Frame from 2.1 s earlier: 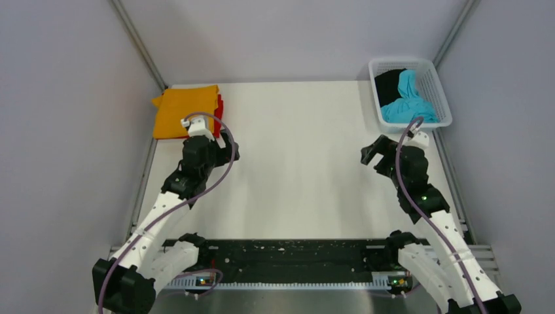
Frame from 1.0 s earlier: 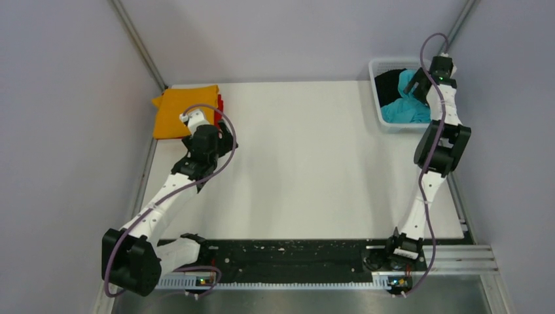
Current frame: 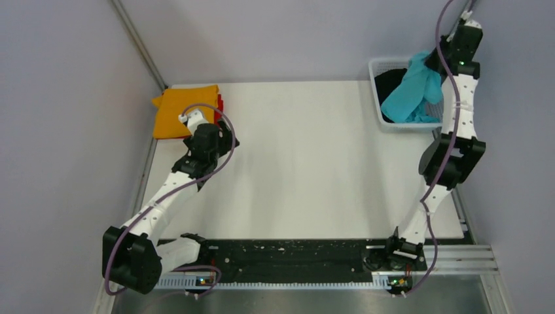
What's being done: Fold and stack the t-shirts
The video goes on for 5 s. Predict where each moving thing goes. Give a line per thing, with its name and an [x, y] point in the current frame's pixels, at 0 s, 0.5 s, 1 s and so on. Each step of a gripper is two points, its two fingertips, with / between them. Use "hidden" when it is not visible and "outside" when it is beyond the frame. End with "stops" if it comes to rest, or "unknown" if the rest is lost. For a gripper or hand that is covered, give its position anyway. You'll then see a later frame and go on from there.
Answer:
turquoise t-shirt: [414, 93] [343, 51] [285, 103] [305, 157] stops
robot's left gripper: [211, 148]/[232, 135] [207, 144]/[230, 134] [199, 144]/[223, 133] [213, 163]/[236, 154] [230, 184]/[247, 176] [231, 183]/[244, 177] [234, 182]/[245, 178] [243, 179]/[243, 179] stops
robot's right gripper: [424, 60]/[425, 61] [348, 14]/[348, 14] [320, 51]/[323, 51] [353, 138]/[377, 146] [303, 162]/[325, 155] [299, 162]/[321, 155] [301, 161]/[323, 154] [303, 162]/[325, 155] [287, 177]/[306, 166] [295, 173]/[312, 166] [307, 169]/[308, 168]

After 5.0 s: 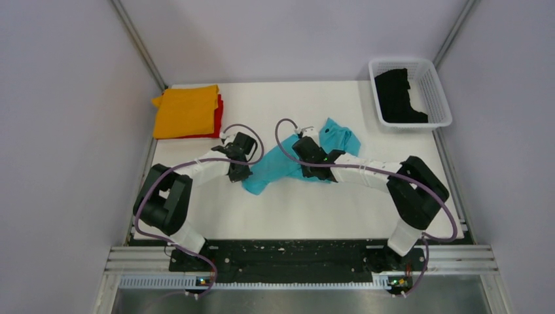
turquoise t-shirt: [305, 157] [301, 156] [302, 131] [313, 110] [312, 153] [290, 183] stops
robot's left gripper: [242, 179]/[242, 179] [231, 154]/[231, 154] [208, 106]/[208, 106] [156, 72]/[156, 72] [160, 62]/[160, 62] [216, 116]/[216, 116] [211, 120]/[233, 114] [225, 137]/[246, 131] [229, 161]/[250, 154] stops
robot's right gripper: [308, 168]/[309, 168] [352, 135]/[353, 135] [389, 86]/[390, 86] [454, 40]/[454, 40] [460, 46]/[460, 46] [359, 100]/[359, 100] [328, 104]/[348, 101] [321, 138]/[343, 136] [308, 142]/[328, 142] [293, 116]/[312, 117] [303, 118]/[325, 117]

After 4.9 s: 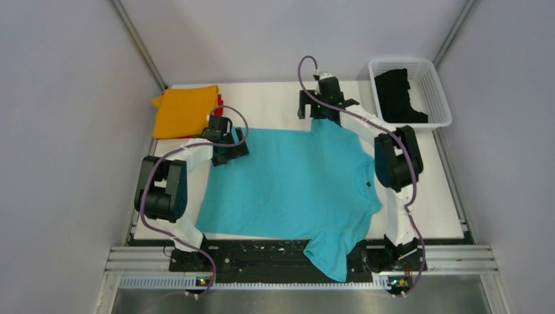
turquoise t-shirt: [291, 187] [293, 186] [293, 185] [297, 173] [299, 167] stops
robot's left gripper: [227, 162]/[247, 154] [231, 150]/[251, 143] [231, 151]/[251, 143] [235, 137]/[254, 128] [235, 135]/[254, 126] [221, 140]/[242, 130] [201, 211]/[219, 195] [206, 216]/[216, 206] [210, 208]/[210, 208] stops
robot's right gripper: [298, 115]/[319, 113] [337, 151]/[362, 153] [345, 154]/[368, 159] [349, 139]/[371, 144] [347, 133]/[369, 137] [340, 127]/[364, 128] [335, 148]/[359, 149] [335, 151]/[360, 152] [336, 153]/[360, 154] [325, 177]/[350, 172] [328, 227]/[347, 217]

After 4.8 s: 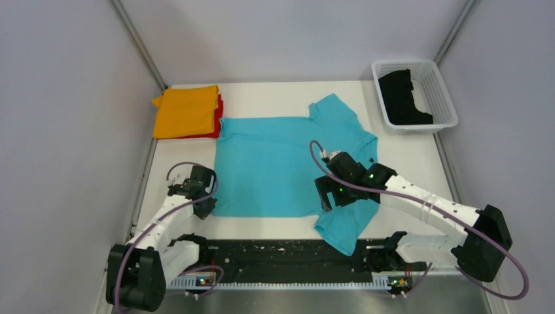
turquoise t-shirt: [299, 167] [299, 167] [299, 167] [299, 171] [299, 169] [298, 166] [296, 157] stops
robot's left gripper: [209, 211]/[209, 211] [209, 210]/[209, 210] [209, 210]/[209, 210] [208, 212]/[208, 212] [210, 213]/[210, 213] [210, 191]/[210, 191] [209, 172]/[209, 172] [208, 167]/[208, 167] [199, 166]/[215, 149] [208, 164]/[225, 147] [214, 172]/[231, 156]
robot's right gripper: [324, 206]/[345, 198] [333, 246]/[348, 237] [333, 242]/[341, 237] [341, 245]/[342, 245] [344, 243]/[344, 243] [340, 197]/[341, 197] [341, 162]/[341, 162] [342, 148]/[343, 147] [333, 144]/[352, 137] [321, 159]/[345, 155] [315, 144]/[338, 142]

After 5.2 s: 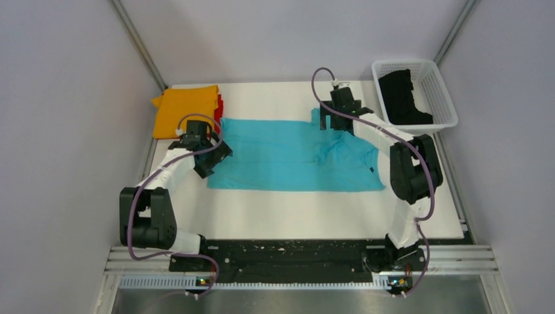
turquoise t-shirt: [296, 154] [296, 154] [300, 168] [304, 183] [304, 189] stops
robot's left gripper: [213, 171]/[231, 155] [227, 168]/[244, 153] [231, 185]/[247, 169] [232, 209]/[247, 192] [222, 207]/[239, 189] [208, 167]/[227, 153] [211, 153]/[223, 146] [217, 155]/[221, 152] [220, 153]/[220, 153] [222, 151]/[222, 151] [222, 149]/[222, 149]
robot's right gripper: [325, 125]/[348, 124] [322, 161]/[345, 161] [329, 181]/[353, 182] [335, 202]/[359, 204] [337, 194]/[362, 196] [333, 149]/[359, 152] [332, 146]/[356, 149] [332, 146]/[357, 149] [329, 141]/[353, 142] [328, 124]/[346, 125] [335, 130]/[345, 130]

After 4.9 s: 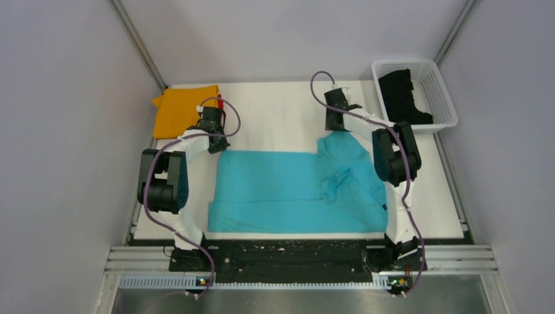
turquoise t-shirt: [304, 189] [303, 187] [303, 182] [302, 184] [301, 190] [301, 197] [300, 197] [300, 197] [300, 197] [301, 184] [306, 163]
robot's left gripper: [222, 149]/[222, 149] [221, 149]/[221, 149] [221, 140]/[221, 140] [220, 150]/[220, 150] [216, 164]/[216, 164] [214, 172]/[214, 172] [208, 182]/[213, 179] [206, 184]/[223, 168] [229, 189]/[247, 176] [239, 197]/[256, 184] [276, 205]/[295, 192]
robot's right gripper: [333, 128]/[345, 129] [343, 132]/[344, 133] [342, 123]/[342, 123] [342, 133]/[342, 133] [352, 154]/[353, 154] [360, 169]/[360, 169] [361, 199]/[365, 200] [345, 196]/[371, 200] [342, 189]/[364, 199] [333, 149]/[353, 159] [305, 106]/[322, 114]

